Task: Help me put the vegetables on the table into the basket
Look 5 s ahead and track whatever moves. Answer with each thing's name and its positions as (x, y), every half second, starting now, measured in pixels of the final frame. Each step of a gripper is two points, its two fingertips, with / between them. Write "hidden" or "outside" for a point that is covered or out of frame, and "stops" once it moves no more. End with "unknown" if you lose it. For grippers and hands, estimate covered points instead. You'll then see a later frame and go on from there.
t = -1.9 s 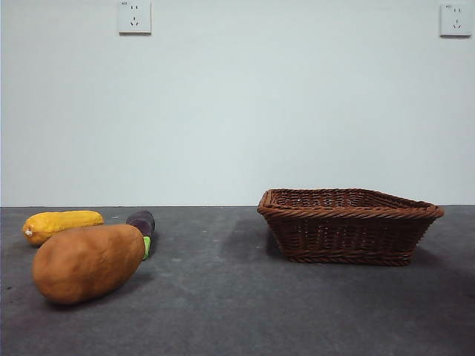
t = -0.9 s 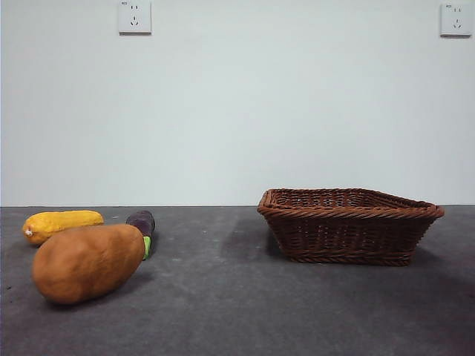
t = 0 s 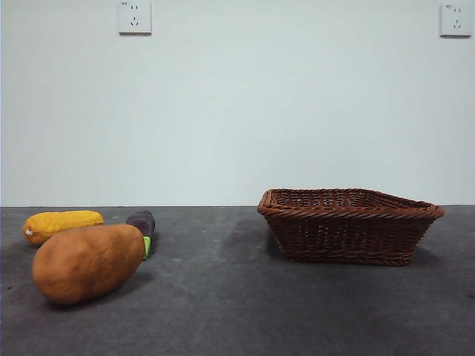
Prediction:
brown wicker basket: (350, 225) (350, 225) (350, 225) (350, 225) (350, 225) (364, 176) (375, 128) (374, 118) (374, 118) (381, 127) (337, 124)
yellow corn cob: (63, 226) (63, 226) (63, 226) (63, 226) (63, 226) (63, 226) (63, 226) (63, 226) (62, 226) (140, 101) (221, 84)
left gripper: outside (0, 35)/(44, 27) (0, 103)/(68, 96) (0, 118)/(64, 113) (0, 129)/(60, 125) (0, 120)/(42, 116) (18, 167)/(62, 162) (29, 215)/(82, 212) (37, 226)/(76, 228) (112, 103)/(155, 98) (197, 89)/(243, 80)
right gripper: outside outside (434, 86)/(460, 103) (383, 148)/(430, 168) (370, 199)/(403, 211) (401, 159)/(408, 159) (413, 103)/(421, 104) (414, 93)/(422, 93) (414, 93)/(422, 93) (418, 99)/(426, 99) (369, 94)/(376, 94)

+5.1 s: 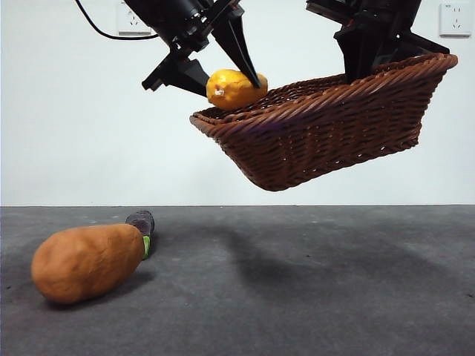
brown wicker basket: (325, 122) (325, 122) (329, 127) (333, 131) (339, 132) (338, 132) (324, 124) (315, 124) (347, 131) (394, 138) (405, 137)
yellow corn cob: (237, 90) (247, 117) (257, 133) (263, 138) (268, 140) (268, 140) (250, 130) (243, 132) (287, 144) (344, 150) (361, 147)
brown potato: (88, 263) (88, 263) (88, 263) (88, 263) (89, 264) (132, 130) (210, 74) (275, 96) (353, 104) (405, 117) (421, 116)
left gripper: (214, 95)/(259, 86) (167, 66)/(223, 24) (94, 52)/(155, 5) (62, 156)/(123, 146) (67, 247)/(122, 265) (104, 129)/(174, 135) (188, 90)/(243, 62) (227, 105)/(278, 49) (148, 76)/(207, 41) (128, 177)/(186, 159) (126, 214)/(183, 205)
right gripper: (355, 92)/(363, 92) (355, 92)/(363, 92) (357, 99)/(364, 98) (359, 105)/(367, 105) (362, 108)/(370, 107) (361, 108)/(369, 107) (350, 97)/(358, 97) (340, 98)/(348, 98) (374, 103)/(382, 103) (428, 111)/(436, 110) (445, 110)/(452, 110)

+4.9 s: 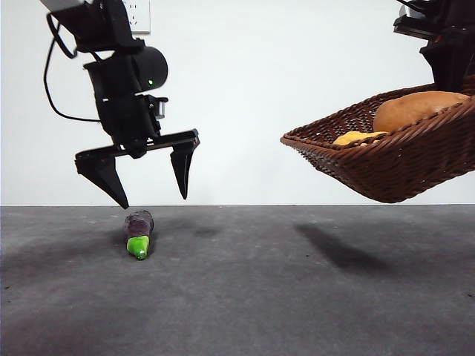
brown wicker basket: (405, 137) (404, 137) (404, 136) (371, 111) (323, 91) (341, 110) (373, 181) (375, 228) stops
yellow corn cob: (361, 147) (360, 146) (360, 146) hidden hidden (306, 130) (316, 178) (323, 220) stops
brown potato: (422, 116) (420, 117) (420, 117) (382, 86) hidden (367, 107) (375, 164) (379, 216) stops
purple eggplant with green stem: (140, 234) (140, 234) (148, 227) (236, 48) hidden hidden (347, 203) (352, 216) stops
left gripper: (126, 208)/(185, 199) (125, 227)/(178, 219) (140, 221)/(172, 223) (217, 48)/(249, 43) (244, 39)/(292, 18) (209, 37)/(264, 10) outside outside outside outside outside
right gripper: (445, 111)/(453, 110) (443, 110)/(451, 109) (443, 110)/(450, 109) (409, 88)/(417, 88) (359, 70)/(367, 70) (375, 85)/(383, 85) (406, 160)/(413, 160) (410, 212)/(416, 213) outside outside outside

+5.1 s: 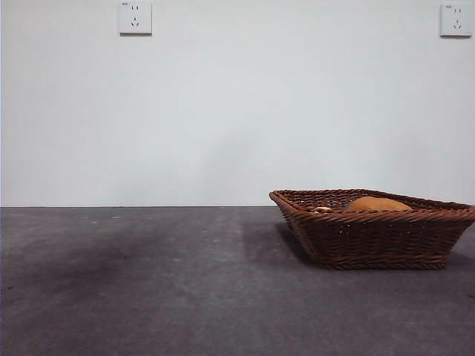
right gripper: outside outside (466, 44)/(474, 63) (451, 30)/(474, 51) outside outside outside outside outside outside outside

